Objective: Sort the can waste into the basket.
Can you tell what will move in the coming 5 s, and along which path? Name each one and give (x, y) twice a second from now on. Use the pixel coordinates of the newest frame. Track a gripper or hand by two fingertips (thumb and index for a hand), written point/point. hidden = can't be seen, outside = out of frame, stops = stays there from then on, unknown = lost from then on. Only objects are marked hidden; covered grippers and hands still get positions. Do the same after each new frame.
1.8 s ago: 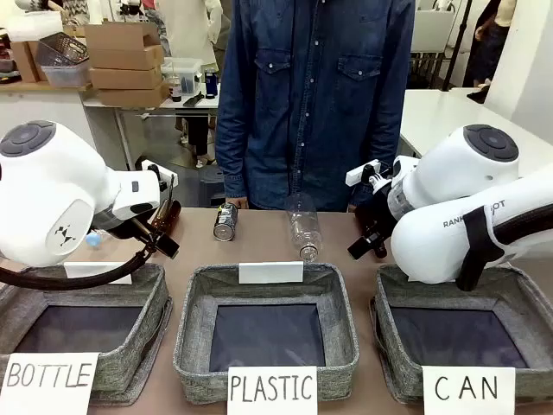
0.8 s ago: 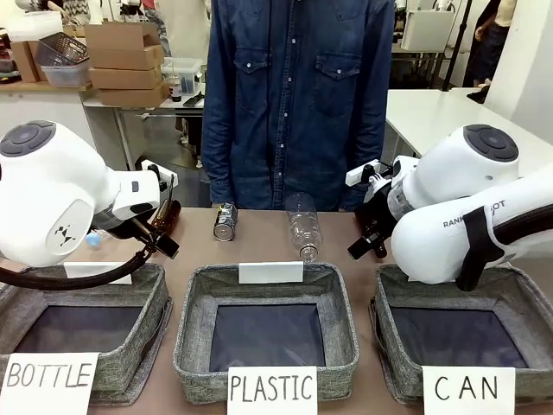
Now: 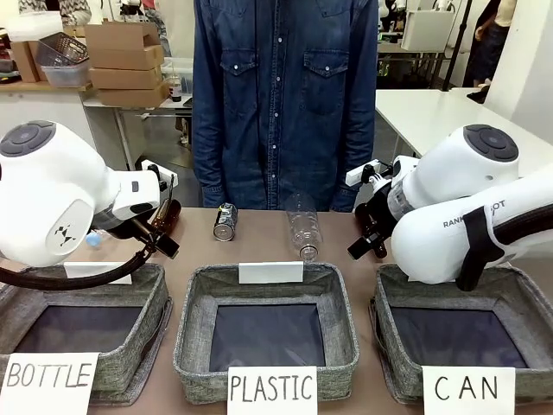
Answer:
brown glass bottle: (370, 229) (370, 229) (370, 229) (370, 229) (370, 229) (370, 229) (370, 229) (360, 216) (293, 115) (265, 63) (240, 58)
hand on the left: outside outside outside outside outside outside outside outside (226, 207)/(219, 218) (241, 110)/(244, 138) (239, 45)/(247, 81)
hand on the right: outside outside outside outside outside outside (339, 187)/(353, 205) (344, 210)/(368, 217) (297, 110)/(287, 124) (282, 62)/(247, 74) (300, 106)/(273, 114)
robot's left gripper: (173, 256)/(144, 237) (157, 228)/(127, 208) (114, 195)/(80, 173) (93, 194)/(95, 187) outside/(35, 182) outside/(37, 193) outside/(5, 194) (134, 210)/(119, 217) (158, 204)/(139, 211) (147, 188)/(127, 202) outside
robot's right gripper: (379, 234)/(351, 254) (425, 213)/(392, 232) (476, 180)/(433, 202) (484, 185)/(449, 180) (528, 166)/(533, 112) (530, 171)/(531, 119) (535, 171)/(537, 118) stops

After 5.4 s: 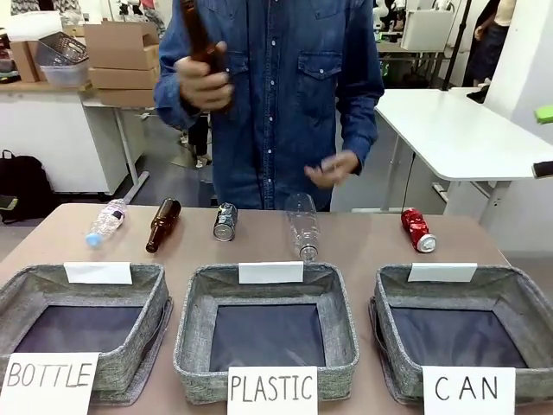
brown glass bottle: (206, 54) (148, 176) (91, 299) (79, 323) stops
small plastic bottle with blue cap: (107, 222) hidden hidden hidden (107, 222) (107, 222) (107, 222) (115, 210) (153, 150) (191, 89) (236, 43)
black Pepsi can: (226, 222) (226, 222) (226, 222) (226, 222) (226, 222) (226, 222) (226, 222) (226, 222) (231, 223) (236, 224) (244, 225)
hand on the left: (223, 45)/(227, 77) (168, 165)/(146, 194) (112, 285)/(64, 311) outside outside outside outside (173, 175)/(161, 180) (185, 128)/(188, 135) (198, 81)/(215, 90) (222, 43)/(251, 56)
hand on the right: (323, 166)/(306, 169) (323, 185)/(316, 189) (322, 205)/(326, 209) (320, 210)/(326, 215) (317, 211)/(323, 217) outside (316, 214)/(322, 220) outside outside outside outside
robot's left gripper: outside/(13, 202) outside/(15, 207) outside/(10, 211) (11, 174)/(28, 211) (63, 173)/(65, 203) (209, 192)/(178, 204) (233, 204)/(201, 209) (243, 217)/(212, 221) (238, 223)/(215, 223) (233, 227)/(220, 226) (257, 229)/(243, 226)

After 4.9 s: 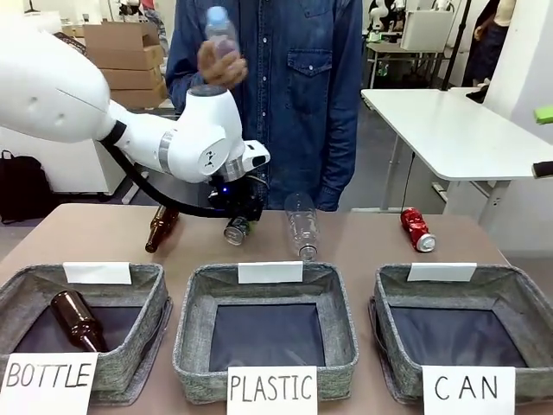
small plastic bottle with blue cap: (222, 41) (253, 52) (254, 138) (252, 263) (246, 330) stops
black Pepsi can: (239, 225) (222, 200) (125, 192) (21, 204) hidden hidden hidden (135, 234) (256, 257) (346, 277) (436, 297)
hand on the left: (208, 43)/(237, 54) (237, 48)/(268, 63) (247, 121)/(257, 150) (256, 230)/(241, 274) (249, 271)/(243, 297) (238, 169)/(240, 180) outside outside outside outside outside
robot's left gripper: (249, 230)/(236, 227) (253, 223)/(241, 221) (160, 171)/(153, 176) (10, 203)/(15, 218) outside outside outside (129, 236)/(140, 245) (352, 280)/(347, 270) (462, 288)/(450, 272) (485, 317)/(468, 294)
robot's right gripper: (534, 171)/(536, 118) (534, 171)/(536, 118) (534, 171)/(536, 118) (534, 171)/(536, 119) (534, 171)/(536, 119) (534, 171)/(536, 118) (534, 171)/(536, 118) (539, 169)/(541, 116) outside outside outside

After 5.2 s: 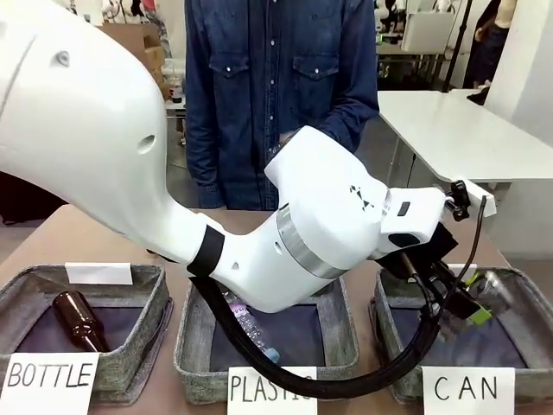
small plastic bottle with blue cap: (245, 328) (245, 328) (245, 328) (245, 328) (245, 328) (245, 328) (232, 327) (224, 326) stops
large clear plastic bottle: hidden hidden (274, 73) (274, 73) (268, 176) (266, 285) (273, 329) (278, 329) stops
hand on the right: outside outside (300, 76)/(251, 92) (301, 78)/(251, 94) (275, 157)/(276, 184) (267, 252)/(286, 280) (267, 292)/(285, 326) (283, 221)/(300, 242) (298, 203)/(305, 207) (304, 209)/(311, 215) outside
robot's left gripper: (488, 323)/(460, 283) (486, 319)/(460, 281) (418, 324)/(392, 295) (257, 278)/(245, 276) (24, 169)/(40, 214) outside outside stops
robot's right gripper: outside outside outside outside outside outside (531, 142)/(551, 56) (535, 140)/outside (525, 179)/(510, 117) (540, 195)/(496, 165) (516, 202)/(471, 180)

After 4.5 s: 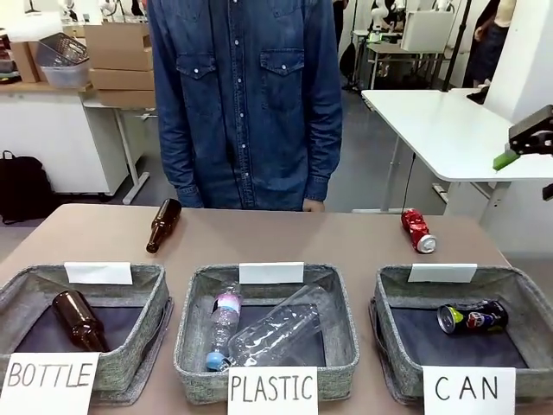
brown glass bottle: (164, 224) (164, 224) (163, 225) (187, 217) (260, 132) (265, 85) (185, 168) (110, 270) (116, 320) stops
crushed red can: (418, 231) (418, 231) (418, 231) (418, 231) (418, 231) (418, 231) (419, 231) (420, 229) (423, 219) (428, 193) (434, 167)
hand on the left: outside outside outside (201, 211)/(177, 222) (255, 121)/(259, 138) (249, 83)/(266, 89) (185, 159)/(178, 175) (127, 251)/(100, 280) (142, 292)/(135, 318) (180, 250)/(173, 267) (219, 207)/(210, 216)
hand on the right: (304, 209)/(311, 215) outside outside outside outside outside outside (324, 211)/(331, 217) (319, 209)/(326, 215) outside outside
robot's right gripper: (540, 195)/(496, 165) (516, 202)/(471, 180) (456, 202)/(420, 190) (448, 212)/(413, 205) (442, 225)/(410, 223) (430, 237)/(399, 235) (423, 235)/(405, 234) (420, 236)/(406, 235) (413, 236)/(412, 236) (412, 233)/(412, 233) (416, 181)/(416, 181)

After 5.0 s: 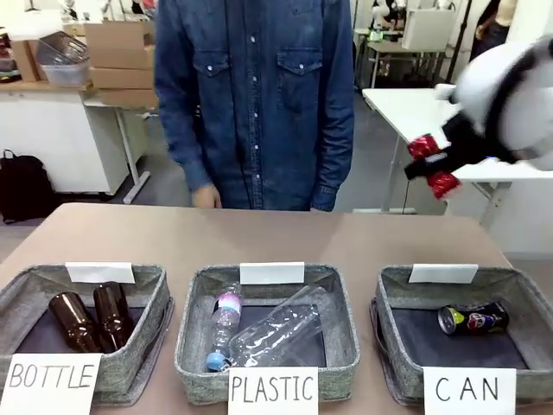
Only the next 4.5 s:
crushed red can: (434, 167) (445, 192) (456, 217) (467, 242) (471, 256) (448, 311) (437, 343) (442, 339) stops
robot's right gripper: (416, 181)/(416, 181) (468, 230)/(468, 230) (457, 245)/(457, 245) (451, 277)/(451, 277) (455, 260)/(458, 283) (455, 256)/(459, 285) (456, 253)/(461, 286) (449, 258)/(441, 264) (436, 202)/(436, 161) (435, 158)/(454, 103)

